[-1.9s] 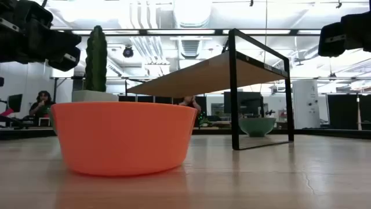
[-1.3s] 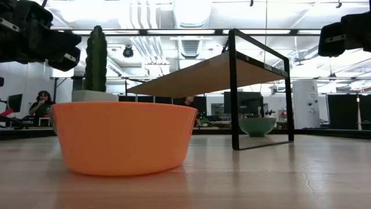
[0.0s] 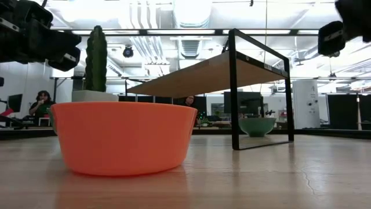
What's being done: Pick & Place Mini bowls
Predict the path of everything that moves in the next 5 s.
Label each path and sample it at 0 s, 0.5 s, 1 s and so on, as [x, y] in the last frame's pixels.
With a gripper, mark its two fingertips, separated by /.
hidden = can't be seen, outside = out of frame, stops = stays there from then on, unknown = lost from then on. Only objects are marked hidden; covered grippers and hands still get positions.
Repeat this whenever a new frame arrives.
green ceramic bowl: [257, 127] [257, 127] [257, 127] [257, 127] [257, 127] [257, 127] [257, 127] [258, 127] [248, 109] hidden [231, 35]
robot's right gripper: [338, 2]/[338, 2] outside [285, 14]/[289, 20] [270, 24]/[280, 24] [261, 55]/[270, 59] [264, 94]/[274, 96] [263, 123]/[273, 123] [262, 127]/[266, 127] [257, 106]/[257, 106] [247, 72]/[247, 72] [237, 46]/[237, 46]

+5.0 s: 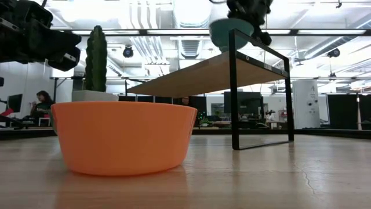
green ceramic bowl: [231, 35] [225, 35] [230, 50] stops
robot's right gripper: [237, 46]/[237, 46] [232, 48]/[233, 49] [238, 64]/[238, 65] [237, 64]/[237, 64] [235, 59]/[238, 63] [236, 39]/[241, 49] [253, 1]/[254, 14] outside/[285, 10] [356, 48]/[347, 58] outside outside

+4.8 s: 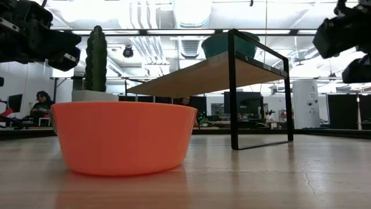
orange plastic bowl: hidden hidden hidden [356, 8] hidden hidden [192, 0] [188, 23] [183, 51] [183, 61] [183, 66]
robot's right gripper: outside outside outside outside outside outside outside [183, 23]/[183, 23] [190, 64]/[190, 64] [195, 73]/[195, 73] [197, 76]/[197, 76]

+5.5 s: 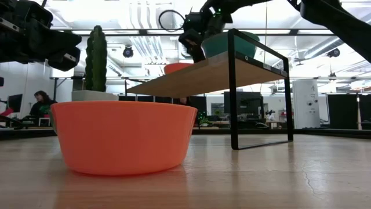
orange plastic bowl: [124, 138] [124, 138] [124, 138] [124, 138] [124, 138] [122, 137] [126, 118] [132, 54] [140, 4] [166, 21] [181, 47]
robot's right gripper: [195, 75]/[199, 78] [189, 51]/[193, 55] [182, 6]/[180, 11] outside [212, 53]/[181, 58] [208, 113]/[180, 105] [186, 110]/[186, 110] [140, 18]/[140, 18] outside [161, 15]/[161, 15] [181, 42]/[181, 42]

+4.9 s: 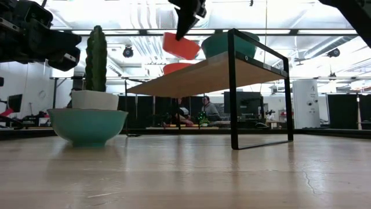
orange plastic bowl: [181, 46] [183, 52] [184, 57] [185, 60] [185, 63] [185, 63] [185, 63] [185, 64] [184, 66] [183, 68] [183, 70]
robot's right gripper: [179, 39]/[179, 39] [185, 46]/[185, 46] [188, 49]/[188, 49] [190, 55]/[190, 55] [189, 48]/[187, 48] [182, 43]/[182, 42] [180, 50]/[180, 50] [182, 50]/[182, 50] [184, 54]/[184, 54] stops

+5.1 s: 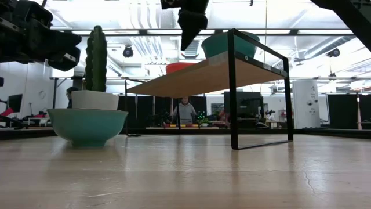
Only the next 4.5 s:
robot's left gripper: [77, 44]/[77, 44] [77, 44]/[77, 44] [77, 44]/[77, 44] [77, 44]/[77, 44] [77, 45]/[77, 45] [77, 45]/[77, 45] [77, 45]/[77, 45] [77, 45]/[77, 45] [79, 36]/[79, 36] [82, 27]/[82, 27]
robot's right gripper: [183, 50]/[183, 50] [158, 4]/[158, 4] outside outside outside outside [307, 11]/[307, 11] [307, 46]/[306, 46] [306, 55]/[306, 55] [306, 55]/[306, 55]

